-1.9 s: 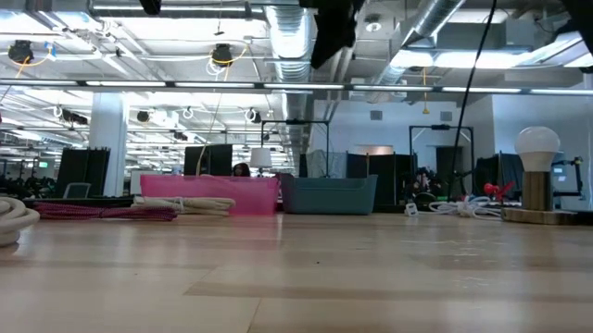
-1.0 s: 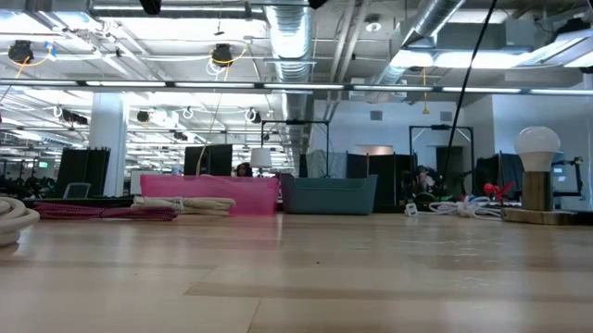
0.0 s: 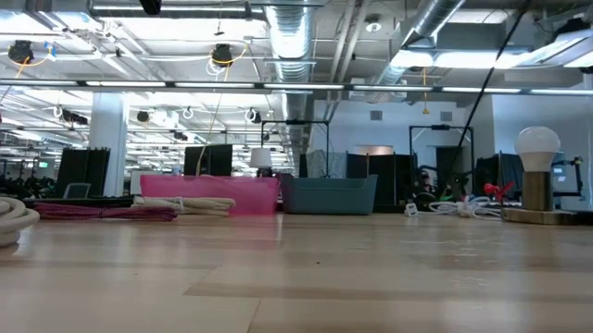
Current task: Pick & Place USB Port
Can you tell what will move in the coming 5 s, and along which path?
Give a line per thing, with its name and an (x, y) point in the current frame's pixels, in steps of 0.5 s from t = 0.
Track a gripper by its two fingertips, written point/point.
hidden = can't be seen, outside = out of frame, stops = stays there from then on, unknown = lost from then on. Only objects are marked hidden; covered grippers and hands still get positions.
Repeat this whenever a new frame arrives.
robot's left gripper: outside outside (199, 35)/(199, 35) (209, 79)/(209, 79) (219, 118)/(219, 117) (221, 129)/(225, 126) (216, 160)/(224, 155) (208, 187)/(218, 184) (212, 190)/(223, 186) (206, 203)/(217, 198) (199, 214)/(206, 211)
robot's right gripper: outside outside outside (409, 2)/(409, 2) (411, 5)/(411, 5) (414, 9)/(414, 9) stops

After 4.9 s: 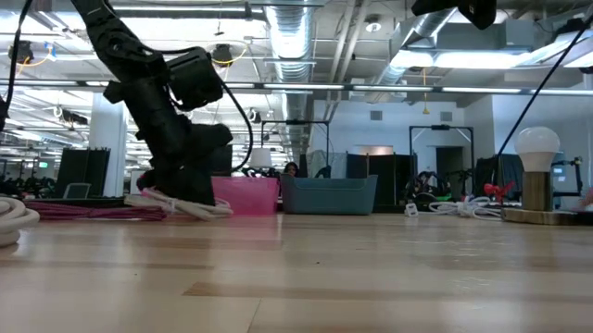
beige coiled cable: (179, 204) (180, 205) (202, 150) (205, 129) (208, 107) (212, 141) (212, 157) (212, 173) (213, 176) stops
robot's left gripper: (201, 213)/(210, 209) (206, 211)/(208, 210) (231, 143)/(232, 142) (230, 61)/(232, 59) (232, 98)/(233, 97) (237, 141)/(238, 140) (235, 164)/(236, 163) (228, 169)/(233, 166) (238, 157)/(247, 150) (240, 63)/(241, 61) (204, 50)/(204, 50)
robot's right gripper: (414, 10)/(414, 10) (414, 10)/(414, 10) (414, 12)/(414, 12) (413, 14)/(413, 14) (414, 24)/(414, 24) (415, 26)/(415, 26) stops

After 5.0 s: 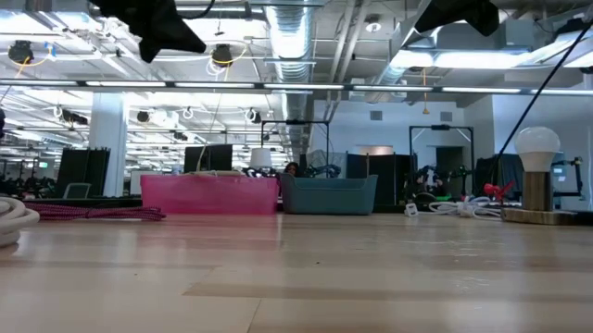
pink and black braided cable: (94, 212) (94, 212) (94, 212) (94, 212) (94, 212) (94, 212) (94, 211) (97, 210) (148, 149) (194, 83) (231, 28)
robot's left gripper: (204, 50)/(204, 50) (174, 82)/(174, 82) (164, 115)/(164, 114) (165, 130)/(159, 129) (151, 159)/(140, 158) (147, 189)/(136, 192) (132, 216)/(122, 220) (135, 208)/(134, 209) (186, 135)/(186, 135) (225, 53)/(226, 52) (241, 12)/(242, 10)

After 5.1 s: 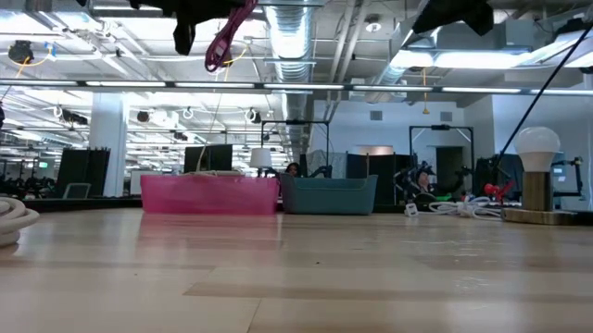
pink and black braided cable: (233, 26) (233, 24) (233, 22) (233, 22) (232, 22) (231, 23) (231, 24) (231, 24) (244, 27) (294, 42) (315, 84)
robot's left gripper: (242, 8)/(242, 6) outside outside outside outside outside outside (243, 5)/outside (239, 3)/outside (223, 5)/outside (223, 5)/outside
robot's right gripper: (414, 30)/(414, 30) outside outside/(303, 19) outside/(262, 22) (225, 2)/(236, 28) (232, 12)/(233, 14) (232, 12)/(233, 13) (232, 10)/(232, 11) (239, 21)/(239, 21) (295, 36)/(295, 37) (312, 87)/(312, 87)

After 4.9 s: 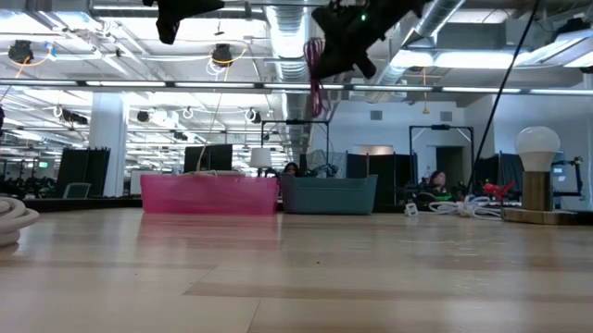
pink and black braided cable: (315, 76) (316, 117) (317, 159) (312, 167) (308, 176) (304, 182) stops
robot's left gripper: (223, 5)/outside (223, 5)/outside (223, 5)/outside (223, 6)/outside (222, 8)/outside (222, 5)/outside outside outside (125, 56)/(108, 52) (79, 66)/(55, 56) (65, 109)/(28, 100)
robot's right gripper: (311, 76)/(311, 76) (315, 135)/(315, 135) (315, 167)/(316, 167) (311, 164)/(313, 165) (306, 142)/(312, 144) (308, 29)/(311, 37) outside outside outside outside outside/(359, 0)

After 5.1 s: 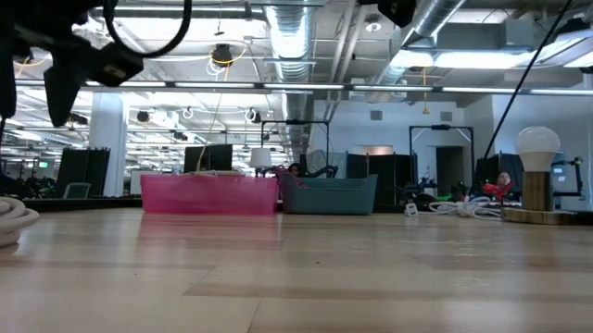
thick off-white coiled cable: (11, 221) (11, 221) (11, 221) (15, 220) (24, 196) (83, 72) (245, 59) (243, 20) stops
robot's left gripper: (63, 121)/(18, 112) (64, 156)/(9, 147) (23, 205)/outside (1, 235)/outside (6, 223)/outside (109, 122)/(103, 117) (256, 75)/(256, 73) (236, 29)/(237, 27) stops
robot's right gripper: outside/(359, 1) outside/(359, 2) outside/(359, 3) outside/(358, 3) outside/(358, 3) outside/(358, 5) (361, 8)/(361, 20) outside/(335, 12) outside outside outside

